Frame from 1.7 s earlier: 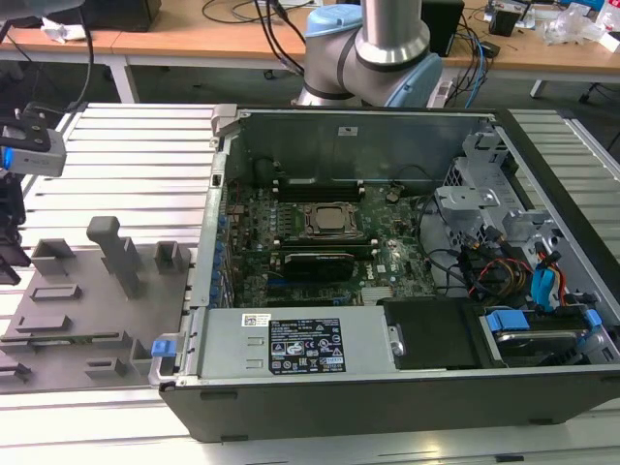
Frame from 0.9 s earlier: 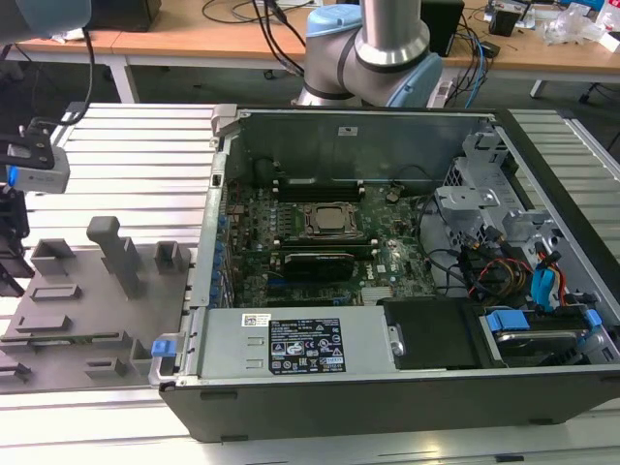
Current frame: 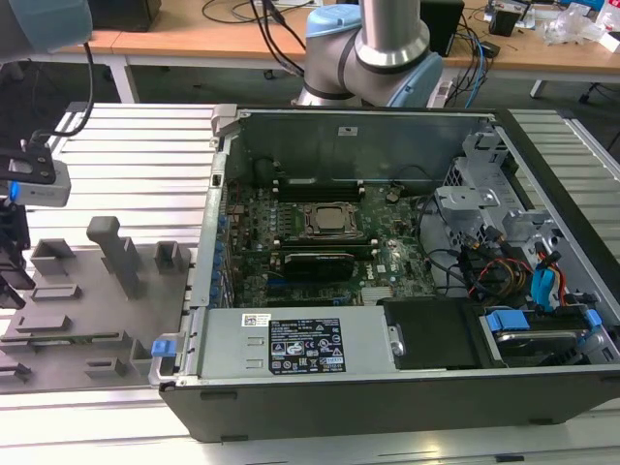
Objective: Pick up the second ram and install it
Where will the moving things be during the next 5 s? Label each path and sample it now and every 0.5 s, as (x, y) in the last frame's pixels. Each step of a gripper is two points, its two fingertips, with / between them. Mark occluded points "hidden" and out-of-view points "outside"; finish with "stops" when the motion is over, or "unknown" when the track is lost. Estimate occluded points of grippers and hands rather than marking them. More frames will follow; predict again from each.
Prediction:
robot gripper: (33, 287)/(23, 306) (36, 290)/(27, 310) (39, 293)/(30, 312) (46, 296)/(36, 316) (53, 301)/(43, 320) (63, 304)/(54, 323) (66, 308)/(58, 326) (68, 316)/(60, 334) (70, 322)/(62, 340) (73, 326)/(64, 346) (73, 329)/(64, 349)

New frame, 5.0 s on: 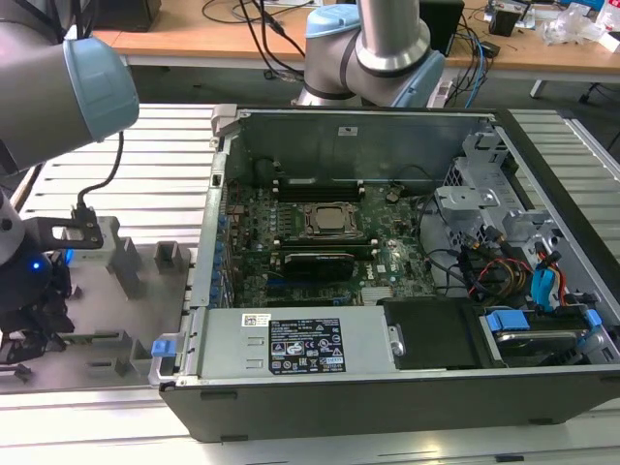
robot gripper: (73, 329)/(64, 349) (75, 331)/(67, 350) (76, 332)/(69, 350) (75, 334)/(70, 348) (74, 337)/(70, 345) (74, 338)/(71, 344) (74, 338)/(71, 344) (73, 337)/(70, 343) (72, 336)/(69, 342) (69, 332)/(66, 339) (67, 328)/(64, 336)

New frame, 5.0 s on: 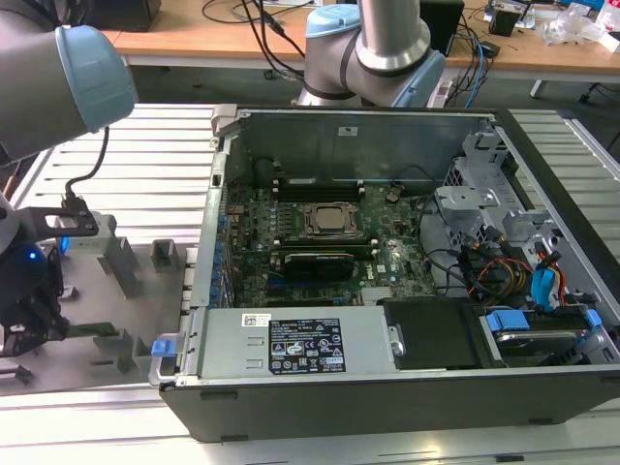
green RAM stick: (57, 332) (54, 329) (51, 326) (48, 323) (46, 320) (42, 314) (39, 309) (35, 305) (33, 302) (29, 297) (26, 291)
robot gripper: (67, 328)/(64, 336) (64, 325)/(61, 333) (61, 322)/(58, 330) (58, 319)/(55, 327) (55, 316)/(52, 324) (52, 310)/(49, 318) (48, 305)/(45, 313) (45, 300)/(42, 308) (43, 297)/(40, 305) (38, 293)/(35, 300) (35, 287)/(32, 294)

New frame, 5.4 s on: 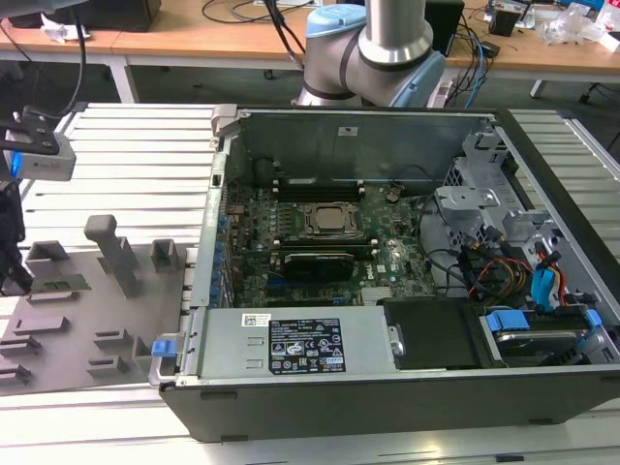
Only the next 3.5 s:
green RAM stick: (23, 286) (20, 279) (17, 270) (13, 260) (11, 254) (10, 249) (8, 244) (6, 238)
robot gripper: (32, 281)/(29, 289) (28, 274)/(25, 282) (24, 265)/(21, 273) (19, 255)/(16, 263) (18, 249)/(15, 257) (16, 244)/(13, 252) (14, 239)/(11, 247) (12, 234)/(9, 241)

